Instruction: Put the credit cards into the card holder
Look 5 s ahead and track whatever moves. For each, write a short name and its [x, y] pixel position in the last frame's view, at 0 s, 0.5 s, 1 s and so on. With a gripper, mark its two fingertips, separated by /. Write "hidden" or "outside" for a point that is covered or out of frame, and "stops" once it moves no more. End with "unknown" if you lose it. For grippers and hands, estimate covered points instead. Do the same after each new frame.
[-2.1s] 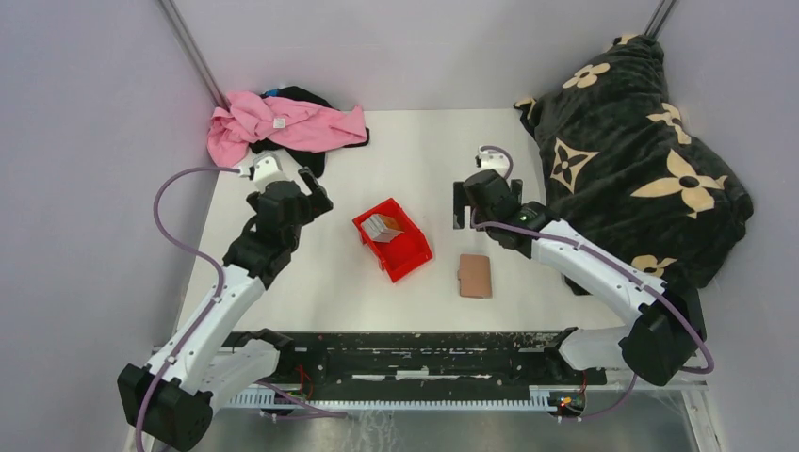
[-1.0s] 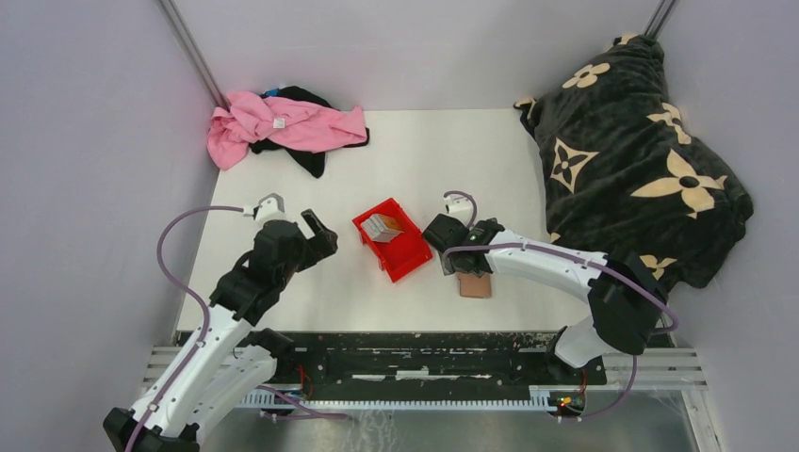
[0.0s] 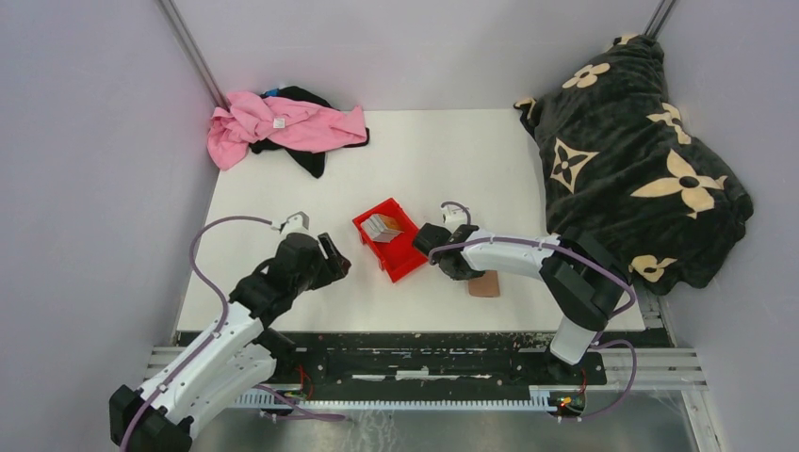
red plastic bin: [393, 240] [393, 240] [393, 240] [407, 215] [406, 185] [402, 179] stops
brown leather card holder: [483, 276] [486, 277] [471, 271] [470, 262] [474, 252] [460, 251] [427, 259] [405, 266] [403, 271] stops
stack of grey cards: [382, 227] [382, 227] [382, 227] [391, 220] hidden [386, 179] stops
robot's left gripper: [328, 270]/[348, 262] [349, 273]/[366, 268] [358, 271]/[374, 266] [382, 245]/[399, 239] [381, 214]/[399, 207] [344, 209]/[362, 200] [350, 222]/[371, 213] [356, 253]/[374, 245] [372, 269]/[390, 264] [380, 263]/[396, 259] [377, 267]/[389, 264]
robot's right gripper: [470, 271]/[477, 270] [475, 269]/[477, 269] [464, 258]/[466, 258] [465, 247]/[467, 247] [470, 236]/[471, 236] [456, 235]/[458, 235] [433, 233]/[434, 233] [401, 253]/[402, 253] [409, 259]/[419, 262] [420, 249]/[433, 247] [410, 259]/[425, 252]

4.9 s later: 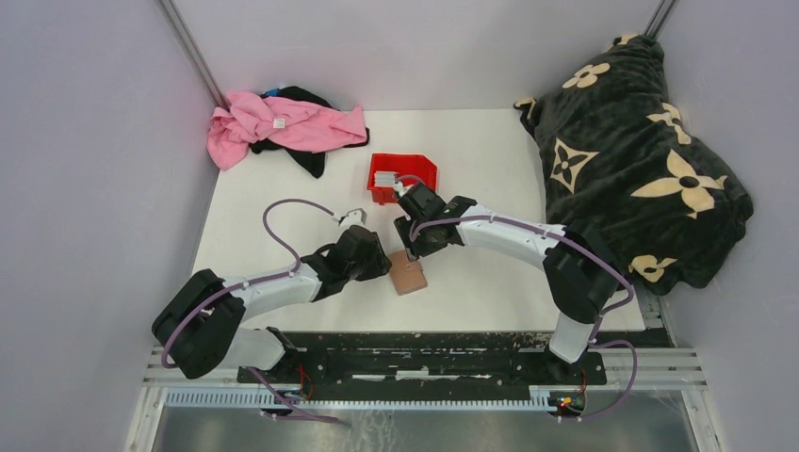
robot's left gripper: [377, 265]/[390, 262] [378, 267]/[390, 264] [381, 267]/[392, 264] [382, 267]/[392, 264] [382, 267]/[392, 264] [384, 266]/[394, 263] [387, 264]/[397, 261] [382, 266]/[394, 263] [370, 271]/[385, 267] [360, 248]/[385, 240] [336, 225]/[355, 213]
robot's right gripper: [410, 257]/[424, 250] [404, 266]/[419, 258] [407, 270]/[421, 261] [407, 269]/[421, 260] [411, 265]/[417, 260] [413, 262]/[417, 259] [422, 254]/[427, 253] [435, 247]/[442, 246] [440, 246]/[448, 244] [417, 198]/[430, 194] [421, 182]/[431, 178]

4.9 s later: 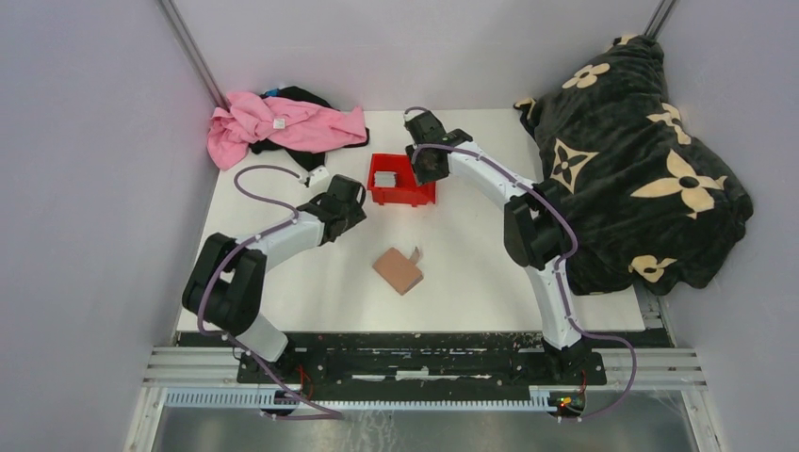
robot's left gripper: [336, 225]/[355, 213] [351, 208]/[370, 197] [353, 198]/[371, 187] [350, 194]/[368, 183] [348, 196]/[366, 185] [348, 201]/[366, 190] [347, 201]/[365, 190] [351, 195]/[369, 184] stops
robot's right gripper: [421, 182]/[431, 179] [419, 187]/[428, 184] [417, 197]/[425, 196] [404, 196]/[411, 194] [388, 173]/[402, 170] [381, 164]/[398, 160] [383, 163]/[398, 159] [385, 164]/[398, 161] [389, 167]/[399, 165] stops

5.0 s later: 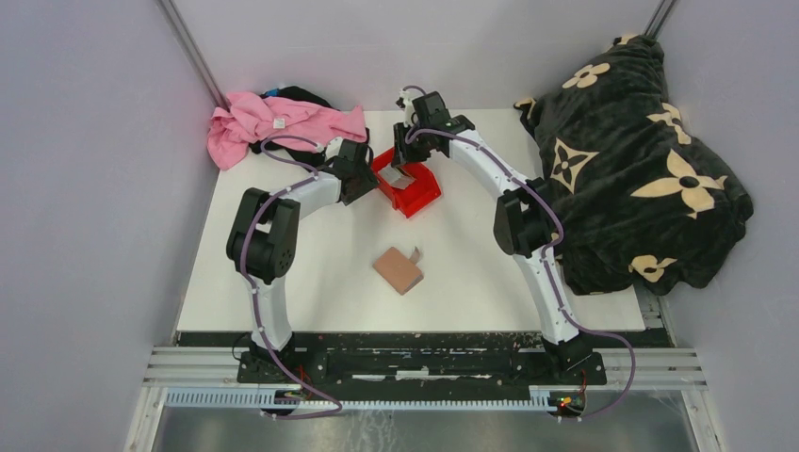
gold credit card with black stripe: [404, 171] [408, 170] [416, 169] [420, 178] [413, 232] [409, 238] [407, 240] [398, 238] [391, 227] [388, 221] [385, 217]
robot's left gripper: [356, 195]/[373, 184] [356, 197]/[373, 186] [353, 191]/[371, 180] [359, 202]/[378, 194] [380, 215]/[395, 215] [394, 230]/[404, 232] [402, 239]/[402, 239] [395, 238]/[395, 238] [384, 222]/[384, 222] stops
robot's right gripper: [393, 164]/[399, 163] [403, 162]/[405, 161] [417, 148]/[417, 148] [421, 162]/[421, 162] [416, 213]/[416, 213] [409, 217]/[409, 217] [405, 220]/[405, 220] [411, 216]/[419, 217] [406, 225]/[414, 228] [393, 221]/[399, 225] [389, 220]/[389, 220]

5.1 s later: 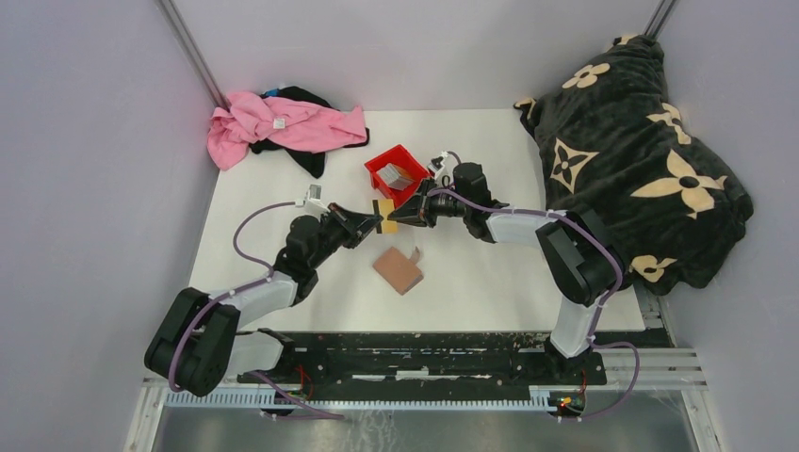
gold credit card with black stripe: [385, 216] [383, 211] [385, 228] [397, 240] [411, 250] [420, 258] [414, 257] [412, 258] [412, 258] stops
robot's left gripper: [383, 217]/[383, 217] [381, 212]/[381, 212] [373, 237]/[381, 227] [368, 261]/[371, 259] [378, 276]/[378, 276] [379, 281]/[379, 281] [382, 277]/[382, 277] stops
robot's right gripper: [389, 219]/[389, 219] [386, 214]/[386, 215] [387, 228]/[387, 228] [415, 244]/[415, 244] [425, 254]/[425, 254] [423, 256]/[423, 256] [413, 254]/[413, 254] [415, 257]/[415, 257] [415, 255]/[415, 255] stops

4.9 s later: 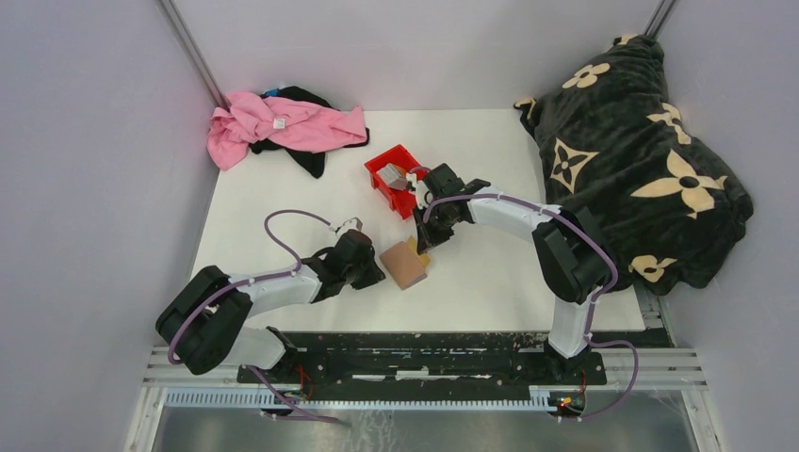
brown leather card holder: [403, 266] [403, 266] [403, 265] [396, 265] [385, 275] [375, 286] [374, 288] [398, 273] [422, 257] [433, 251] [434, 253]
gold credit card with black stripe: [417, 253] [416, 255] [412, 257] [393, 253] [377, 265] [368, 280] [370, 287] [391, 267] [411, 248] [421, 237] [422, 244]
robot's left gripper: [383, 275]/[383, 275] [384, 275]/[384, 275] [387, 272]/[387, 272] [377, 282]/[377, 282] [359, 288]/[359, 288] [347, 290]/[347, 290] [348, 298]/[348, 298] [363, 281]/[363, 281] [404, 253]/[404, 253] [417, 251]/[417, 251] [416, 253]/[416, 253]
robot's right gripper: [420, 250]/[420, 250] [419, 252]/[419, 252] [413, 256]/[413, 256] [393, 252]/[393, 252] [378, 266]/[378, 266] [367, 282]/[367, 282] [371, 286]/[371, 286] [381, 272]/[381, 272] [409, 243]/[409, 243] [420, 235]/[420, 235] [423, 249]/[423, 249]

